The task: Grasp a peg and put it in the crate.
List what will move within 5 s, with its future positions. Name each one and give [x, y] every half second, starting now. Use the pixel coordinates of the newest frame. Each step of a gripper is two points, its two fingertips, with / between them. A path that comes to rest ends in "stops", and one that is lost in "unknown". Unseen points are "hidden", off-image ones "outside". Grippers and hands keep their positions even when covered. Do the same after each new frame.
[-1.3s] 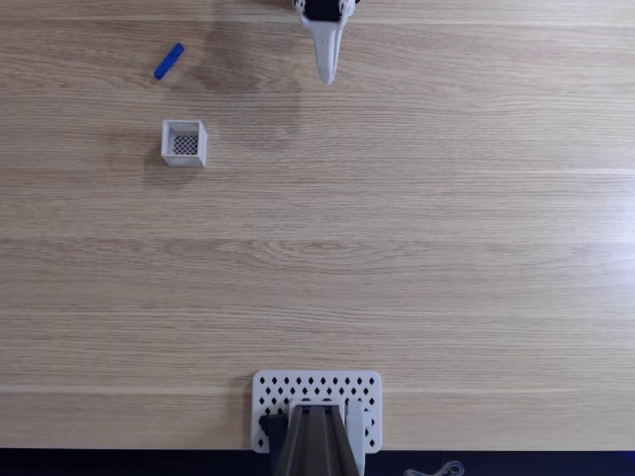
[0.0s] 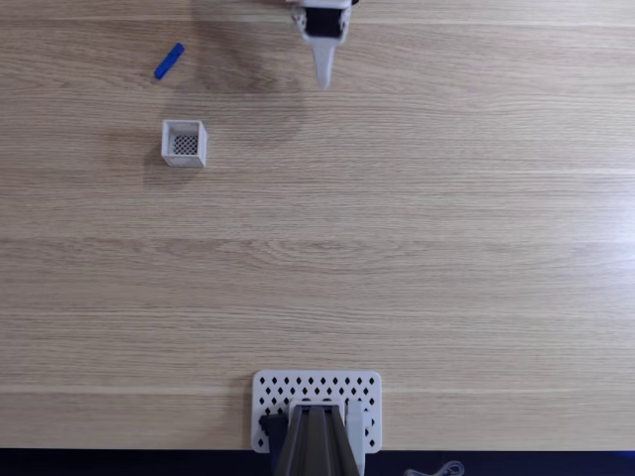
blue clothes peg: [169, 61] [169, 61] [169, 61] [169, 61] [169, 61] [165, 59] [161, 57] [117, 65] [144, 96] [151, 111] [159, 125]
gripper: [331, 78]/[331, 78] [236, 76]/[236, 76] [173, 51]/[173, 51] [163, 47]/[168, 53] [170, 49]/[183, 62] [172, 49]/[179, 57] [172, 48]/[173, 50] [134, 61]/[136, 63] [164, 95]/[166, 96] [196, 117]/[198, 118] [178, 121]/[180, 123]

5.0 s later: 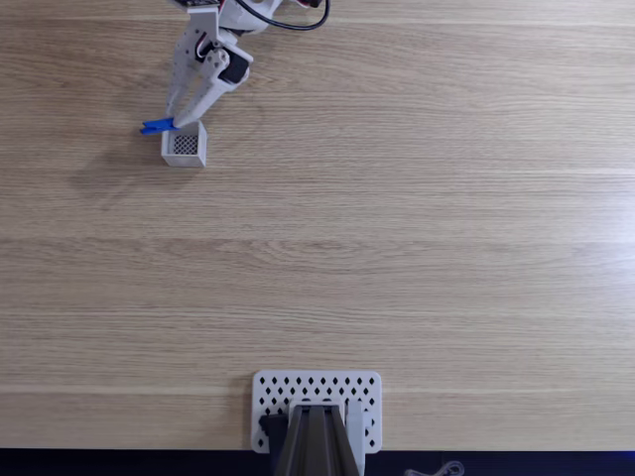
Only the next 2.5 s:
blue clothes peg: [159, 125] [172, 138] [185, 140] stops
gripper: [178, 121]/[180, 123] [176, 122]/[187, 130] [177, 117]/[178, 118] [260, 97]/[260, 97] [324, 88]/[324, 88] [331, 75]/[331, 75]

